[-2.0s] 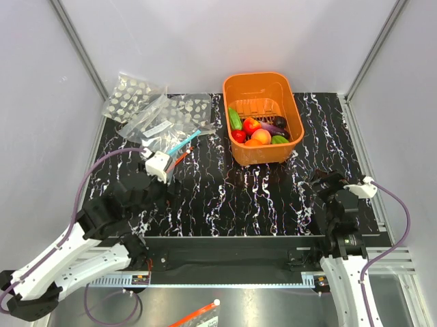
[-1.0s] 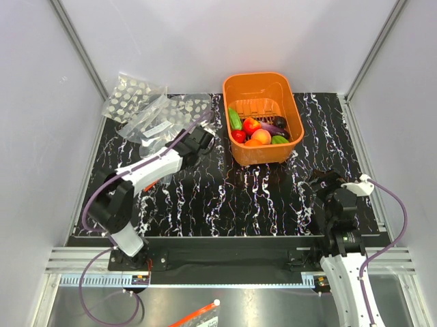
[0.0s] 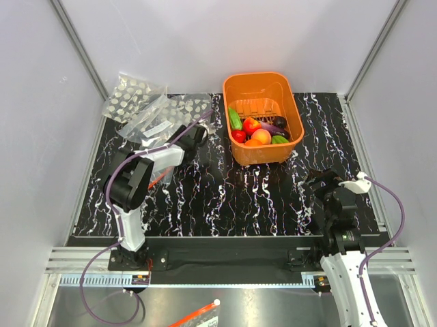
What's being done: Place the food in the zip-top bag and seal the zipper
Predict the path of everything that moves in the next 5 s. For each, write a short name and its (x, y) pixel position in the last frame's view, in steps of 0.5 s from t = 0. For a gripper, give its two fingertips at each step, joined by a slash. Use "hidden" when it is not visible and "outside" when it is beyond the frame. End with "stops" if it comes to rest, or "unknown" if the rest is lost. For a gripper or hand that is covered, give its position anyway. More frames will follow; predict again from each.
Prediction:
clear zip-top bag with blue zipper: (160, 129) (160, 129) (160, 128) (161, 129) (169, 145) (180, 157) (180, 158) (181, 159) (180, 159) stops
robot's left gripper: (169, 142)/(177, 149) (169, 145)/(177, 152) (171, 144)/(176, 148) (174, 141)/(174, 141) (184, 148)/(184, 148) (193, 167)/(193, 167) (197, 161)/(197, 161) (197, 161)/(197, 161) (187, 159)/(193, 161) (184, 157)/(193, 161) (181, 153)/(181, 153)
robot's right gripper: (311, 170)/(327, 183) (311, 171)/(327, 184) (311, 171)/(327, 184) (311, 171)/(327, 184) (295, 171)/(311, 178) (262, 154)/(273, 155) (215, 163)/(227, 161) (199, 156)/(207, 155) (202, 156)/(202, 156) (197, 153)/(197, 153) (200, 158)/(200, 158)

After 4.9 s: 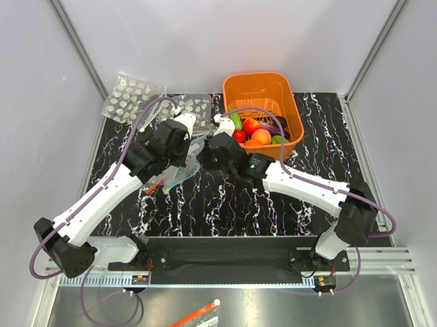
clear zip-top bag with blue zipper: (178, 161) (178, 162) (182, 165) (184, 167) (184, 170) (184, 172) (185, 172) (185, 169) (182, 169) (180, 173) (184, 174)
robot's left gripper: (182, 154)/(182, 154) (167, 145)/(167, 145) (171, 150)/(171, 150) (188, 157)/(188, 157) (185, 159)/(188, 161) (178, 159)/(186, 163) (184, 163)/(195, 168) (186, 163)/(194, 166) (179, 157)/(179, 157) (167, 156)/(167, 156) (177, 160)/(177, 160)
robot's right gripper: (199, 157)/(199, 157) (209, 165)/(209, 165) (209, 168)/(215, 168) (209, 170)/(210, 170) (203, 161)/(203, 161) (202, 164)/(202, 164) (202, 163)/(202, 163) (203, 159)/(203, 159) (205, 164)/(205, 164) (207, 169)/(210, 169) (212, 167)/(217, 168)

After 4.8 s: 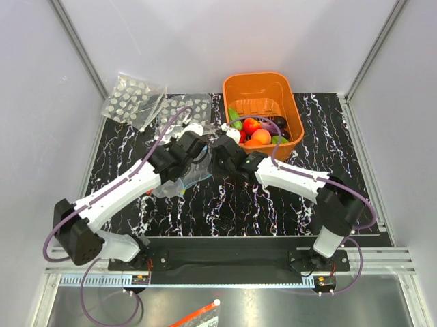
clear zip-top bag with blue zipper: (182, 173) (186, 174) (182, 169) (175, 171) (176, 178) (175, 174) (172, 173) stops
orange plastic basket: (262, 118) (262, 118) (262, 118) (262, 118) (262, 118) (262, 118) (262, 118) (263, 131) (263, 148) (265, 155) (265, 155)
bright red apple: (252, 126) (252, 126) (252, 126) (252, 126) (252, 126) (252, 126) (252, 126) (252, 138) (252, 153) stops
yellow-pink peach: (261, 138) (261, 138) (261, 138) (261, 138) (261, 138) (261, 138) (261, 138) hidden hidden (264, 168) (264, 168)
green cucumber: (234, 119) (234, 119) (234, 119) (234, 119) (234, 119) (234, 119) (234, 119) (234, 130) (233, 145) (232, 149) (232, 149)
red bell pepper: (238, 136) (238, 136) (238, 136) (238, 136) (238, 136) (238, 136) (238, 136) (239, 148) (240, 165) (240, 170) (240, 170)
purple eggplant: (274, 130) (274, 130) (274, 130) (274, 130) (274, 130) (274, 130) (274, 130) hidden hidden (280, 163) (280, 163)
green star fruit: (280, 142) (280, 142) (280, 142) (280, 142) (280, 142) (280, 142) (280, 142) (283, 156) (287, 174) (290, 179) (290, 179)
round orange fruit: (253, 145) (253, 145) (253, 145) (253, 145) (253, 145) hidden (253, 145) (254, 161) (256, 183) (261, 192) (261, 192)
robot's left gripper: (174, 158)/(174, 158) (174, 159)/(174, 159) (165, 141)/(165, 141) (165, 161)/(165, 161) (171, 161)/(171, 161) stops
robot's right gripper: (210, 168)/(215, 168) (221, 169)/(221, 169) (206, 161)/(206, 161) (203, 176)/(203, 176) (208, 181)/(213, 181) (207, 167)/(218, 166) (248, 121)/(258, 123) (255, 145)/(263, 145) (261, 186)/(270, 185) (252, 170)/(276, 165) (245, 151)/(266, 146)

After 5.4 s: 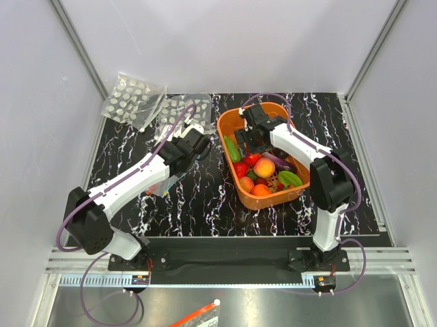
clear zip-top bag with blue zipper: (170, 172) (171, 173) (174, 174) (175, 174) (176, 177) (179, 178) (182, 174) stops
bright red apple: (252, 157) (253, 146) (230, 151) (214, 153) (205, 160) (201, 169) (179, 179) (175, 182) stops
yellow-pink peach: (264, 168) (264, 167) (264, 166) (264, 166) hidden hidden hidden (265, 165) (265, 165) (266, 164) (264, 158)
robot's left gripper: (173, 160)/(173, 160) (176, 161)/(176, 161) (179, 163)/(179, 163) (179, 164)/(179, 164) (180, 166)/(180, 166) (185, 166)/(185, 166) (183, 163)/(183, 163) (179, 166)/(179, 166) stops
robot's right gripper: (244, 157)/(260, 152) (249, 143)/(265, 139) (227, 149)/(239, 146) (211, 151)/(221, 150) (202, 154)/(212, 156) (196, 164)/(208, 166) (197, 164)/(215, 164) (226, 144)/(248, 142) (254, 158)/(277, 156) (255, 163)/(276, 162) (259, 155)/(278, 154)

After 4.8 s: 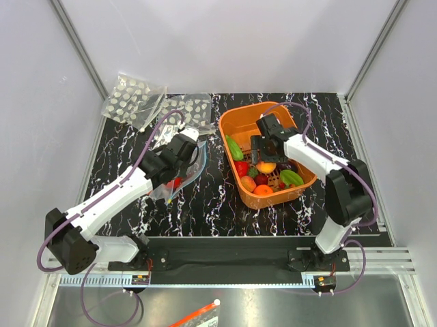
orange plastic basket: (267, 154) (267, 154) (267, 154) (267, 154) (267, 154) (267, 154) (267, 154) (267, 154) (270, 150) (272, 145) (273, 145)
yellow-pink peach: (266, 163) (260, 146) (237, 151) (212, 160) (196, 170) (184, 182) (181, 185) stops
green cucumber: (234, 148) (234, 148) hidden hidden hidden (234, 148) (234, 148) (234, 148) (239, 142) (243, 137) (244, 136)
red bell pepper: (241, 169) (241, 169) (241, 169) (241, 169) (241, 169) (241, 169) (241, 169) (241, 169) (244, 163) (248, 157) (248, 156)
purple eggplant: (281, 162) (281, 162) hidden hidden hidden hidden hidden (282, 163) (283, 159) (284, 154) (284, 153)
dark round plum: hidden (282, 151) (282, 151) (282, 151) hidden hidden hidden hidden hidden (287, 144) (289, 144)
round orange fruit: (263, 191) (263, 191) (263, 191) (263, 191) (263, 191) (263, 191) (263, 191) (263, 191) (265, 186) (267, 181) (267, 180)
small orange-red mango: (248, 183) (248, 183) (248, 183) (248, 183) (248, 183) (248, 183) (248, 183) (248, 183) (250, 178) (252, 172) (253, 171)
small dark red fruit: (262, 180) (262, 180) (262, 180) (262, 180) (262, 180) (262, 180) (262, 180) (262, 180) (264, 175) (266, 170) (267, 169)
robot's right gripper: (257, 163)/(276, 162) (255, 144)/(274, 142) (214, 156)/(228, 152) (194, 163)/(209, 162) (189, 163)/(207, 163) (205, 154)/(226, 150) (257, 143)/(282, 142) (269, 157)/(291, 154) (273, 152)/(290, 149) (274, 145)/(292, 142) (273, 135)/(292, 131)

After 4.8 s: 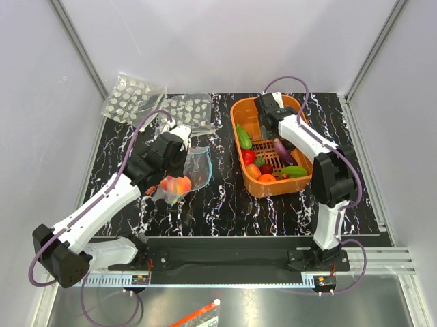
clear zip-top bag with blue zipper: (183, 174) (183, 174) (183, 174) (183, 174) (183, 174) (182, 174) (181, 173) (180, 174) (178, 180) (177, 185) (177, 185)
bright red apple: (168, 183) (168, 183) (168, 183) (168, 183) (168, 183) (168, 183) (168, 181) (170, 182) (168, 190) (166, 194) (165, 194)
yellow-pink peach: (181, 185) (181, 185) (181, 185) (181, 185) (181, 185) (181, 185) (180, 184) (180, 183) (176, 191) (173, 196) (172, 196)
purple eggplant: (284, 153) (285, 153) (285, 154) (285, 158) (285, 161) stops
dark round plum: (288, 144) (290, 145) (292, 147) (295, 152) (298, 158) stops
robot's left gripper: (181, 165)/(181, 165) (181, 165)/(181, 165) (180, 165)/(180, 165) (180, 165)/(180, 165) (180, 165)/(180, 165) (179, 164)/(179, 164) (177, 163)/(177, 163) (180, 164)/(180, 164) (180, 176)/(180, 176) (180, 181)/(180, 181) (180, 182)/(180, 182)
robot's right gripper: (273, 137)/(292, 133) (278, 139)/(298, 134) (279, 142)/(297, 138) (289, 146)/(300, 143) (295, 138)/(301, 136) (288, 137)/(303, 134) (279, 141)/(298, 136) (282, 132)/(302, 128) (274, 146)/(295, 146) (273, 153)/(291, 161) (279, 153)/(290, 158)

